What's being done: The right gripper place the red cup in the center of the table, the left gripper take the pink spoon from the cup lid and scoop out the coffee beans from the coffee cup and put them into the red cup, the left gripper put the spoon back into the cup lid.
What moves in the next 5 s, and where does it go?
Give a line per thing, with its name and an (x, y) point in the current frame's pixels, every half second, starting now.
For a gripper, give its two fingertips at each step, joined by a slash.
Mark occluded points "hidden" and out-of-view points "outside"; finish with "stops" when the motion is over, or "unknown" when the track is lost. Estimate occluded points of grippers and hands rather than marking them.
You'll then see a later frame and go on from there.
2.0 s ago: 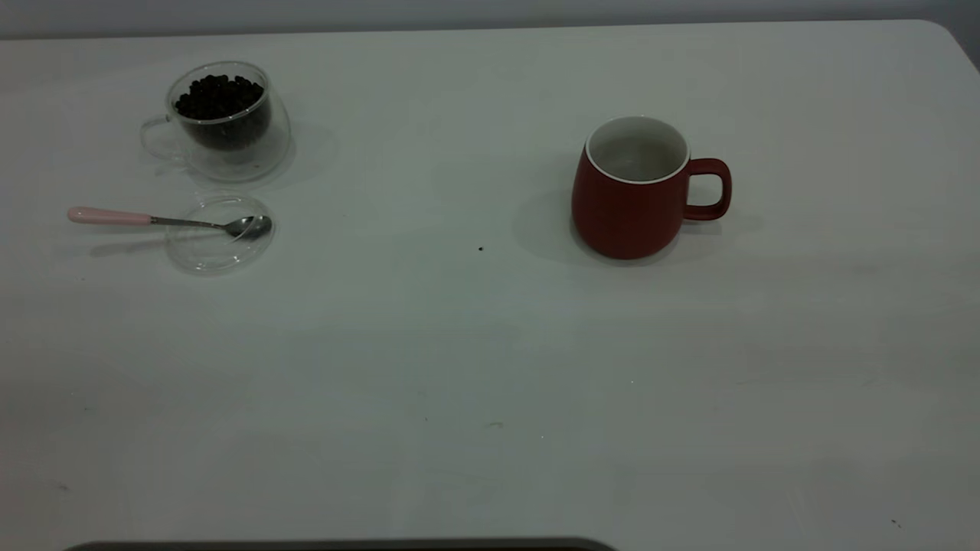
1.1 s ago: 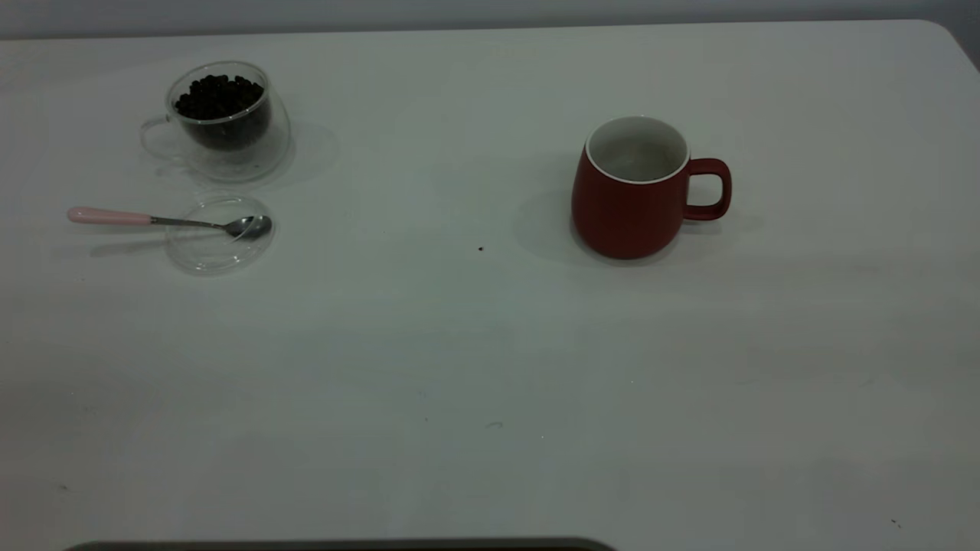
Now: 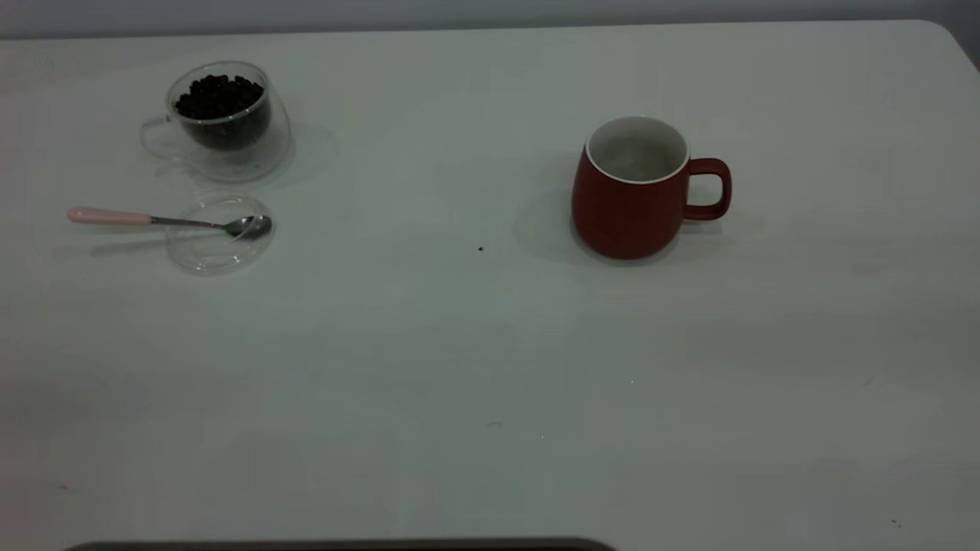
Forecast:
red cup: (639, 188) (639, 188) (639, 188) (639, 188) (639, 188) (629, 187) (571, 184) (486, 193) (460, 197) stops
robot's right gripper: outside outside (929, 64)/(970, 8) (799, 145)/(830, 101) (726, 182)/(748, 135) (696, 202)/(717, 156) (608, 213)/(634, 168) (489, 220)/(527, 174) (492, 123)/(541, 87) outside outside

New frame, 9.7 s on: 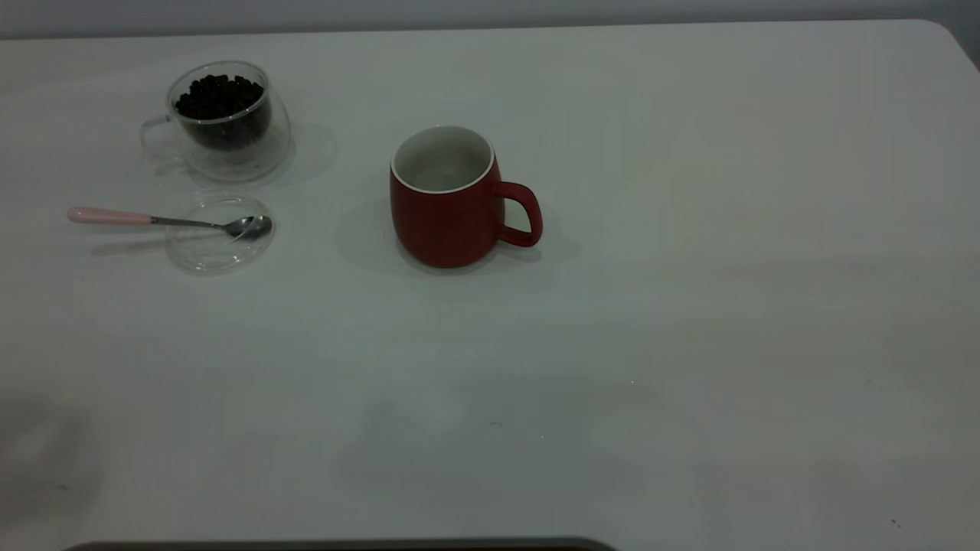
pink-handled spoon: (170, 222) (170, 222) (170, 222) (170, 222) (170, 222) (170, 222) (173, 220) (163, 212) (139, 188) (114, 122) (97, 51)
robot's left gripper: outside outside outside outside (59, 244)/(77, 207) (114, 254)/(131, 215) (133, 245)/(146, 214) (136, 235)/(140, 225) (81, 202)/(86, 194) (75, 157)/(78, 148) (29, 30)/(32, 22)

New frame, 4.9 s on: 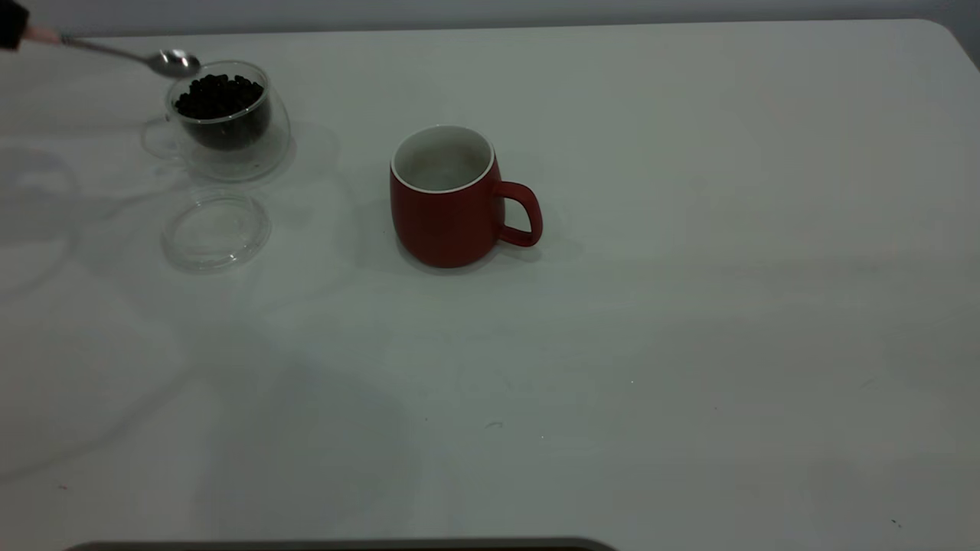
pink-handled spoon: (90, 47) (117, 64) (144, 80) (160, 91) (157, 91) (156, 89) (155, 90) (154, 91) (152, 93) (145, 59) (208, 57)
robot's left gripper: (34, 51)/(37, 43) (82, 73)/(85, 67) (112, 85)/(116, 80) (132, 107)/(135, 101) (117, 104)/(119, 95) (128, 111)/(130, 101) (134, 107)/(135, 98) (132, 106)/(133, 95) (124, 113)/(126, 102) (104, 70)/(106, 59) (124, 66)/(126, 54)

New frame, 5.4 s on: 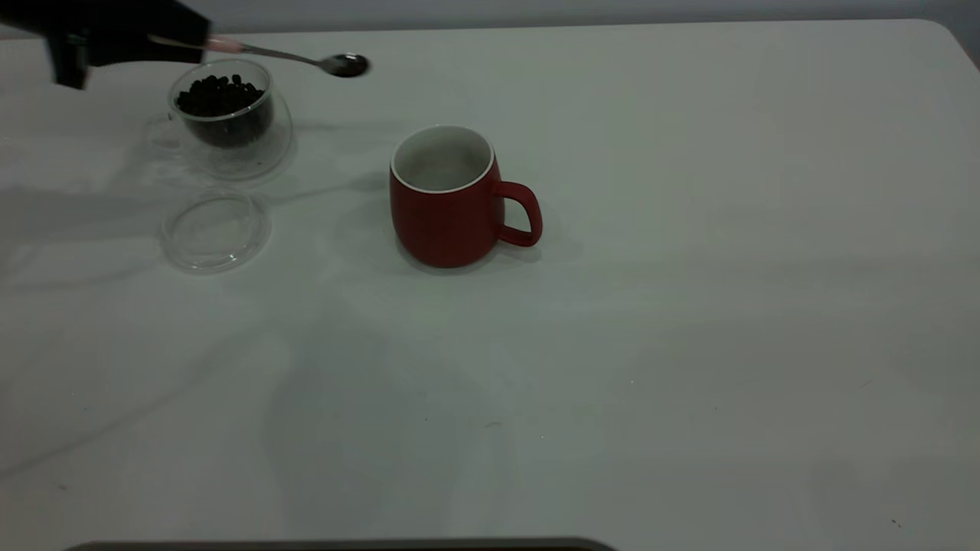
pink-handled spoon: (262, 54) (334, 80) (354, 101) (353, 106) (358, 86) (226, 52) (100, 124) (108, 198) (124, 217) (147, 225) (171, 224)
robot's left gripper: (225, 68)/(227, 57) (294, 89)/(298, 78) (315, 107)/(319, 99) (324, 107)/(327, 105) (321, 86)/(323, 82) (170, 57)/(172, 48) (41, 144)/(42, 133) (61, 220)/(64, 210) (81, 236)/(84, 227) (106, 251)/(108, 242) (139, 248)/(141, 239)

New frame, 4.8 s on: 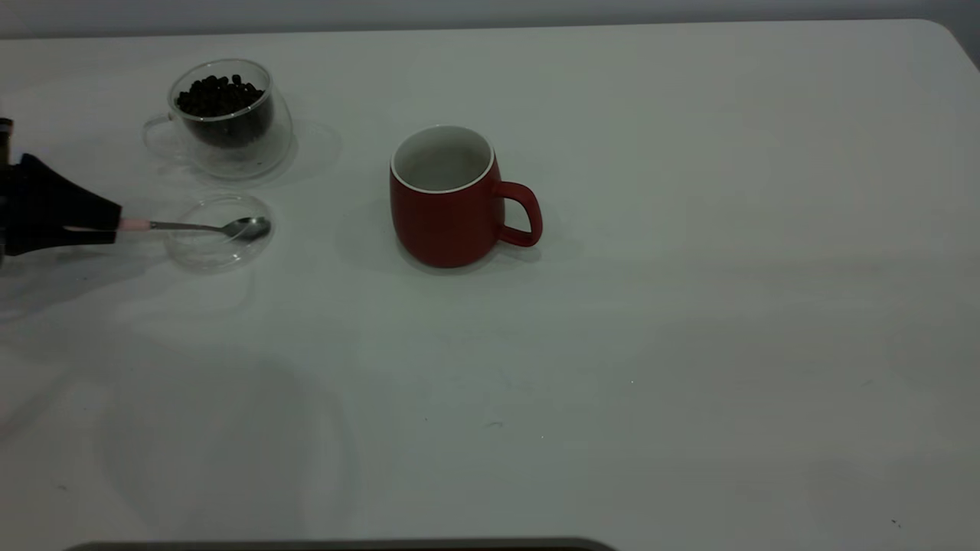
robot's left gripper: (132, 249)/(134, 241) (140, 244)/(142, 236) (139, 248)/(143, 234) (136, 256)/(144, 230) (132, 266)/(146, 232) (83, 195)/(101, 164) (119, 105)/(152, 83) outside outside outside outside

